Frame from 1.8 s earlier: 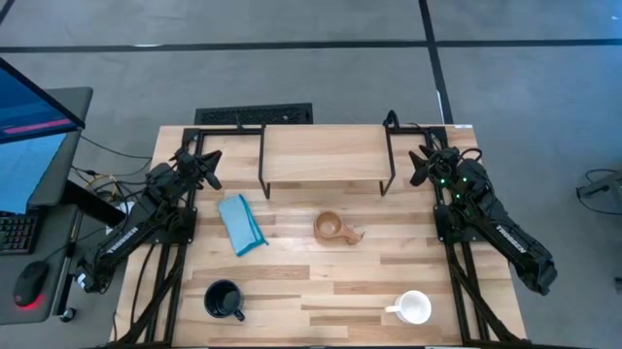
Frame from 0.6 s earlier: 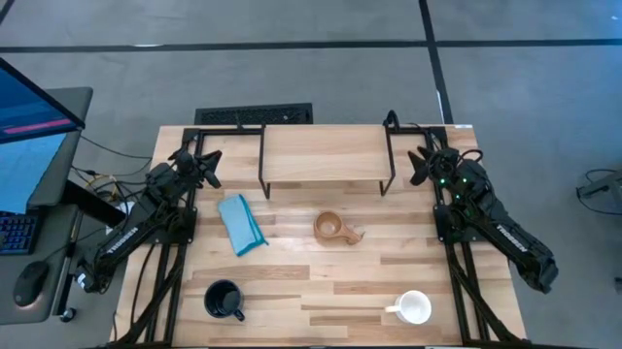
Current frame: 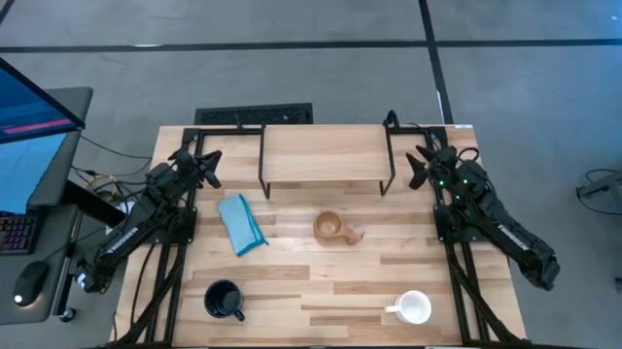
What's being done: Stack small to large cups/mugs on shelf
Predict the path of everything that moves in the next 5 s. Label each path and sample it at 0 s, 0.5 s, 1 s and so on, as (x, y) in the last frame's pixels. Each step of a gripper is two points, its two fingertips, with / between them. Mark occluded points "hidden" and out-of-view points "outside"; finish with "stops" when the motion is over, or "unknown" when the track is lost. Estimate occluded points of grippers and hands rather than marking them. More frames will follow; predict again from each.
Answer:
robot's right gripper: (406, 153)/(415, 146) (404, 152)/(412, 141) (373, 172)/(377, 156) (350, 200)/(351, 184) (334, 213)/(335, 197) (329, 215)/(333, 200) (332, 221)/(336, 207) (333, 223)/(336, 211) (332, 219)/(333, 213) stops

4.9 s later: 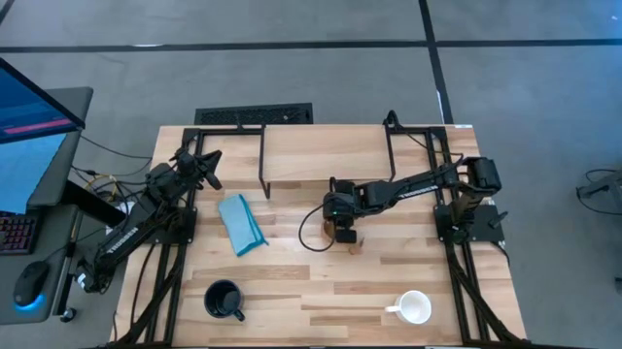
wooden cup with handle: (340, 233) (340, 234) (335, 236) (342, 194) (351, 156) (361, 141) stops
robot's right gripper: (334, 219)/(334, 214) (335, 217)/(335, 216) (331, 219)/(331, 217) (338, 180)/(339, 178) (357, 138)/(358, 137) (369, 124)/(370, 123) (363, 127)/(364, 126) stops

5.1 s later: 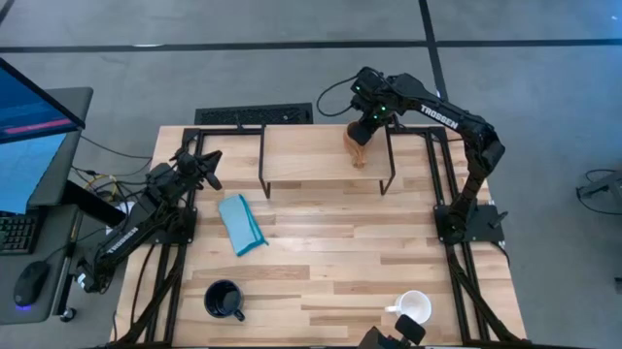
robot's left gripper: (221, 152)/(223, 153) (221, 152)/(223, 153) (221, 152)/(223, 153) (221, 152)/(223, 153) (221, 152)/(223, 153) (222, 152)/(223, 153) (222, 152)/(223, 153) (222, 152)/(223, 153) (221, 152)/(223, 153) (227, 158)/(229, 164) (225, 182)/(224, 189)
robot's right gripper: (364, 129)/(366, 127) (363, 132)/(369, 125) (366, 122)/(373, 115) (361, 132)/(366, 123) (349, 168)/(352, 158) (353, 195)/(354, 185) (364, 215)/(364, 205) (367, 227)/(367, 218) (367, 230)/(367, 222) (367, 229)/(367, 221) (365, 220)/(366, 211)

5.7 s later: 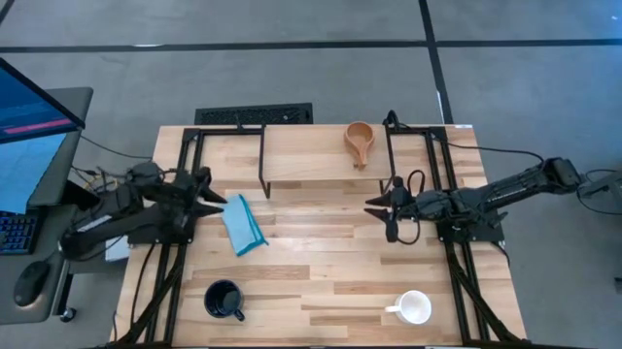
robot's left gripper: (228, 203)/(225, 210) (235, 207)/(234, 215) (229, 240)/(229, 247) (227, 244)/(227, 251) (223, 237)/(226, 251) (212, 245)/(220, 258) (212, 281)/(220, 293) (207, 276)/(217, 287) (213, 273)/(222, 284) (205, 279)/(215, 292) (207, 276)/(217, 288)

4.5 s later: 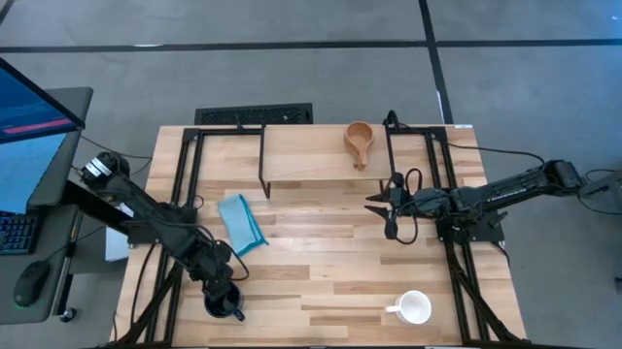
dark blue mug: (224, 300) (224, 300) (223, 293) (230, 282) (241, 270) (247, 264) (250, 261) (256, 252) (270, 219) (285, 185) (296, 158)
robot's left gripper: (205, 279)/(215, 292) (207, 276)/(217, 288) (213, 278)/(216, 282) (227, 268)/(227, 269) (243, 251)/(244, 252) (245, 249)/(245, 250) (246, 247)/(246, 248) (254, 241)/(254, 241) (261, 198)/(261, 199) (275, 161)/(275, 161) (293, 134)/(293, 135)

